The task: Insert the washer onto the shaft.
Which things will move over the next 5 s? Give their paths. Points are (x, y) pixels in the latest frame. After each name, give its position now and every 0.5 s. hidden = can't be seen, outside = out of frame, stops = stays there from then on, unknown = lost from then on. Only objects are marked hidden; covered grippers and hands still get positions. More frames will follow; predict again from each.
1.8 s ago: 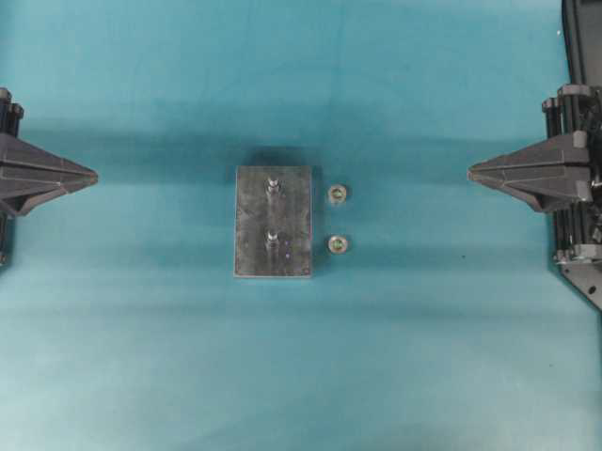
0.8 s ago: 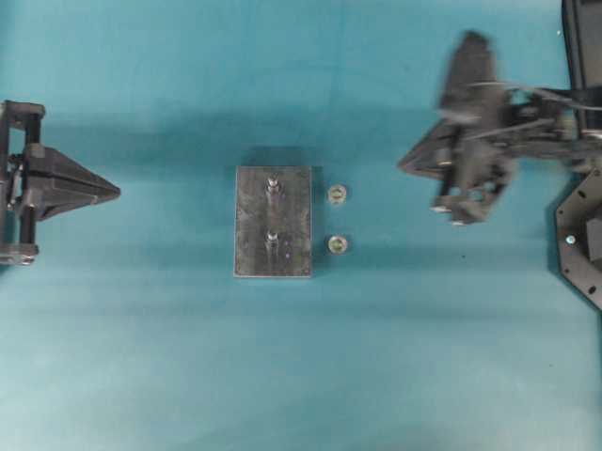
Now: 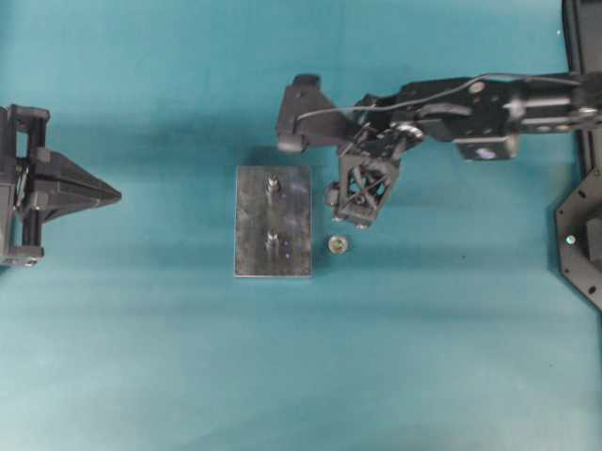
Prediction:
robot's right gripper: (345, 178) (345, 185) (338, 184) (341, 185) (339, 191) (307, 166) (278, 165) (277, 169) (273, 170) (269, 166) (323, 172)

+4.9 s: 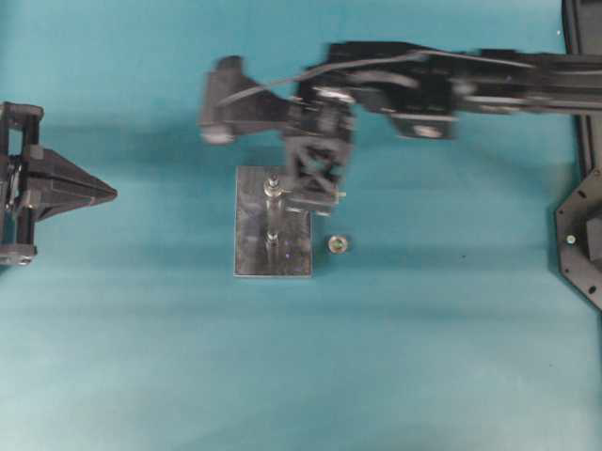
metal washer: (338, 244) (338, 244) (338, 244) (338, 244) (338, 244) (337, 243) (303, 233) (276, 229) (274, 232) stops
robot's right gripper: (307, 165) (350, 214) (346, 242) (348, 243) (347, 243) (348, 238) (305, 220) (284, 221) (284, 225) stops

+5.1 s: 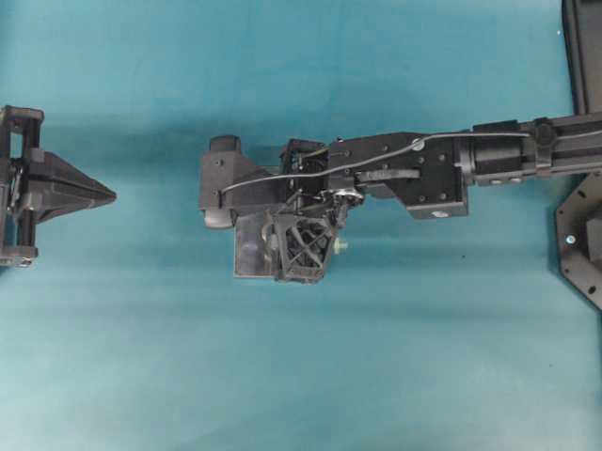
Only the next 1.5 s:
robot's right gripper: (280, 226) (277, 225) (277, 223) (280, 240)

